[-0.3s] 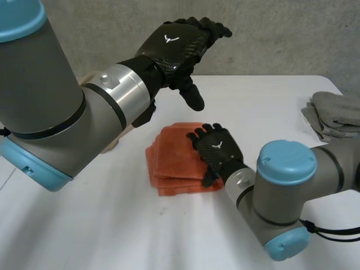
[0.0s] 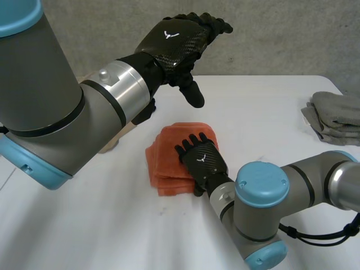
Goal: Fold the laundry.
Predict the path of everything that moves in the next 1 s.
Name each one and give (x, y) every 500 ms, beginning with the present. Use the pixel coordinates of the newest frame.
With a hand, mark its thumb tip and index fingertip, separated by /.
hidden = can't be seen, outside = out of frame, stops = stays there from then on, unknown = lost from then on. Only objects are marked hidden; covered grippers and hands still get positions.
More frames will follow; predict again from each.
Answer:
orange towel: (184, 160) (182, 147) (285, 37)
left robot hand: (200, 105)/(231, 30) (199, 106)/(228, 33) (190, 56)/(220, 0)
right robot hand: (197, 194)/(177, 147) (204, 167)/(189, 137) (301, 36)/(304, 8)

